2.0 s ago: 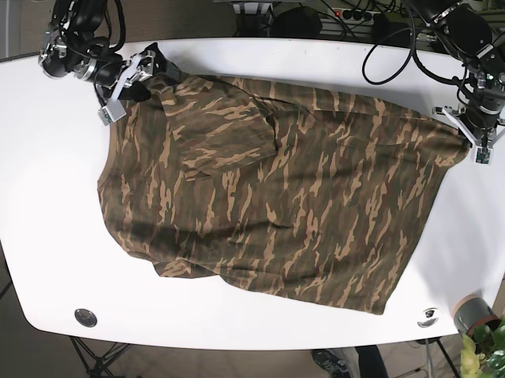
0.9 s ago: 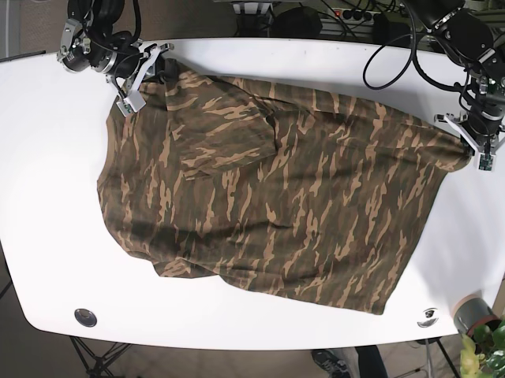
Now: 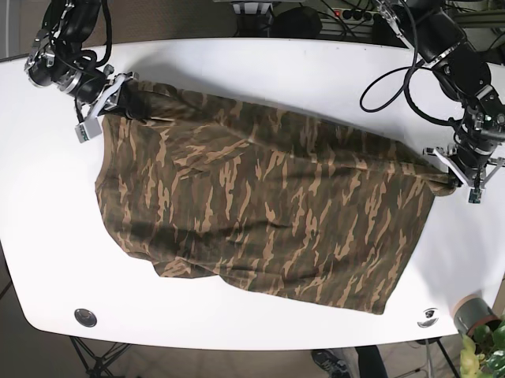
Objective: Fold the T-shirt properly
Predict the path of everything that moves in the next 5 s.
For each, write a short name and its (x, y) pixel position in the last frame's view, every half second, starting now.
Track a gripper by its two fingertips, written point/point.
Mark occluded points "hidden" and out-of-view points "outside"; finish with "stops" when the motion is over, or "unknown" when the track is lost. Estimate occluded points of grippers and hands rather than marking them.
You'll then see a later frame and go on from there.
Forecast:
camouflage T-shirt: (265, 196) (261, 202) (260, 202) (260, 202) (260, 202) (260, 202) (260, 202) (263, 202) (254, 201) (247, 186) (245, 158)
robot's left gripper: (456, 191)/(455, 191) (443, 207)/(442, 207) (431, 218)/(430, 218) (444, 227)/(420, 226) (437, 218)/(419, 213) (454, 212)/(436, 210) (440, 196)/(422, 192) (429, 188)/(428, 188) (425, 172)/(424, 171) (414, 131)/(413, 130) (415, 95)/(413, 94)
robot's right gripper: (143, 115)/(141, 116) (131, 135)/(129, 135) (130, 134)/(129, 135) (126, 141)/(96, 146) (116, 120)/(84, 124) (138, 109)/(107, 111) (140, 109)/(109, 110) (133, 117)/(117, 117) (106, 124)/(104, 124) (80, 128)/(78, 128) (85, 90)/(83, 91)

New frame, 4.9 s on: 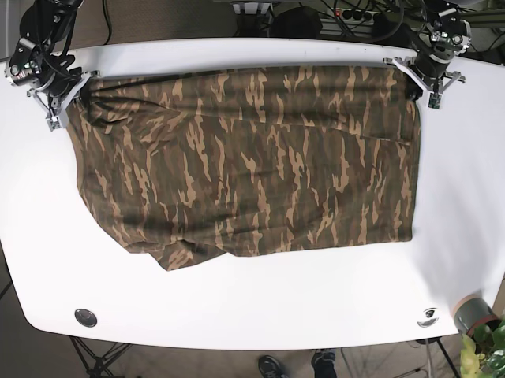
camouflage T-shirt: (245, 161) (243, 148) stops
robot's left gripper: (414, 98)/(412, 97) (428, 94)/(416, 92) (435, 110)/(416, 107) (440, 154)/(421, 153) (450, 193)/(431, 193) (447, 193)/(428, 194) (447, 192)/(429, 192) (447, 191)/(429, 192) (455, 202)/(437, 203) (435, 221)/(415, 225) (424, 221)/(400, 226)
robot's right gripper: (84, 96)/(82, 96) (79, 82)/(76, 82) (90, 85)/(59, 89) (89, 131)/(57, 133) (98, 188)/(68, 190) (118, 234)/(90, 236) (111, 227)/(84, 225) (127, 225)/(100, 223) (127, 225)/(117, 224) (125, 224)/(123, 223) (129, 225)/(126, 224)

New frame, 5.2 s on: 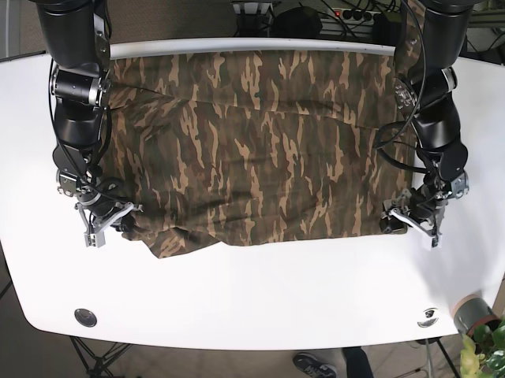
camouflage T-shirt: (242, 147) (244, 147) (245, 148) (245, 150) (243, 134) (240, 119) (238, 109) stops
robot's left gripper: (409, 224)/(385, 228) (386, 225)/(385, 225) (387, 237)/(386, 237) (406, 232)/(405, 232) (418, 197)/(418, 197) (415, 157)/(414, 157) (413, 139)/(411, 138) (431, 144)/(410, 137) (406, 147)/(385, 138) (410, 145)/(389, 136) (407, 142)/(387, 133)
robot's right gripper: (130, 225)/(127, 224) (132, 225)/(130, 225) (116, 232)/(114, 232) (89, 227)/(86, 227) (80, 203)/(77, 203) (80, 157)/(77, 157) (80, 136)/(77, 136) (104, 142)/(70, 141) (129, 175)/(95, 176) (144, 173)/(112, 174) (146, 169)/(136, 169)

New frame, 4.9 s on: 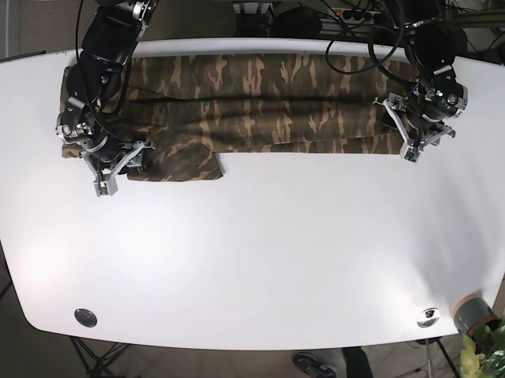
camouflage T-shirt: (237, 108) (237, 108) (237, 108) (237, 108) (237, 107) (238, 107) (238, 107) (237, 114) (236, 139) (240, 150) (248, 148)
robot's left gripper: (408, 142)/(388, 133) (403, 146)/(383, 138) (403, 146)/(383, 139) (404, 147)/(385, 139) (404, 147)/(384, 139) (406, 149)/(386, 142) (404, 166)/(383, 155) (374, 135)/(355, 122) (377, 168)/(358, 157) (390, 172)/(371, 162) (415, 199)/(391, 191)
robot's right gripper: (148, 169)/(125, 170) (139, 169)/(137, 169) (124, 154)/(121, 155) (105, 112)/(102, 112) (113, 97)/(91, 94) (136, 123)/(111, 125) (144, 109)/(119, 110) (149, 113)/(125, 113) (139, 167)/(118, 163) (130, 188)/(109, 184) (124, 178)/(98, 180)

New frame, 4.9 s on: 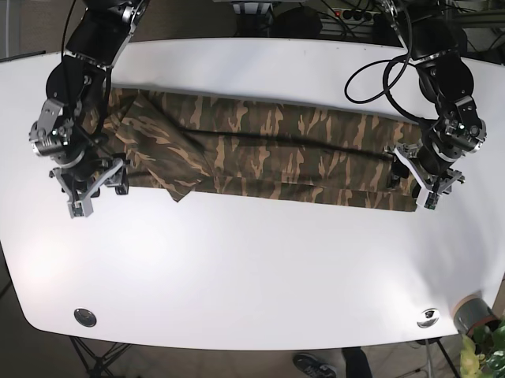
camouflage T-shirt: (248, 148) (248, 148) (248, 150) (248, 150) (248, 150) (249, 150) (236, 150) (214, 150) (204, 151) stops
robot's left gripper: (412, 196)/(390, 188) (446, 188)/(423, 186) (440, 165)/(421, 167) (433, 165)/(415, 168) (413, 173)/(402, 175) (404, 173)/(402, 173) (401, 187)/(399, 186) (309, 189)/(307, 188) (260, 178)/(259, 176) (256, 187)/(239, 179) (248, 195)/(226, 178)
robot's right gripper: (123, 190)/(98, 191) (138, 140)/(113, 142) (143, 131)/(120, 131) (143, 131)/(120, 131) (143, 132)/(120, 132) (144, 132)/(121, 132) (146, 132)/(123, 132) (146, 132)/(123, 132) (146, 132)/(123, 132) (150, 135)/(126, 135) (150, 140)/(126, 140)

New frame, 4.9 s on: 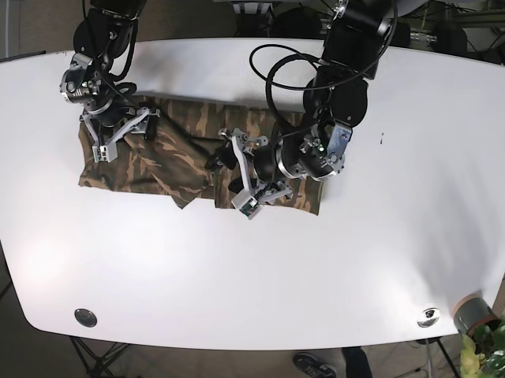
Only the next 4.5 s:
camouflage T-shirt: (204, 153) (204, 153) (204, 153) (205, 153) (208, 153) (211, 153) (206, 152) (202, 159) (226, 168) (235, 169)
robot's left gripper: (236, 189)/(215, 172) (306, 203)/(282, 192) (306, 180)/(304, 178) (308, 171)/(305, 170) (311, 170)/(309, 169) (314, 170)/(312, 169) (314, 170)/(312, 169) (299, 178)/(297, 177) (280, 173)/(278, 172) (280, 172)/(278, 171)
robot's right gripper: (150, 139)/(126, 139) (146, 155)/(122, 154) (96, 167)/(78, 158) (83, 147)/(70, 133) (124, 155)/(107, 144) (122, 159)/(109, 151) (112, 153)/(111, 153) (116, 168)/(114, 168) (195, 186)/(193, 187) (249, 183)/(245, 184)

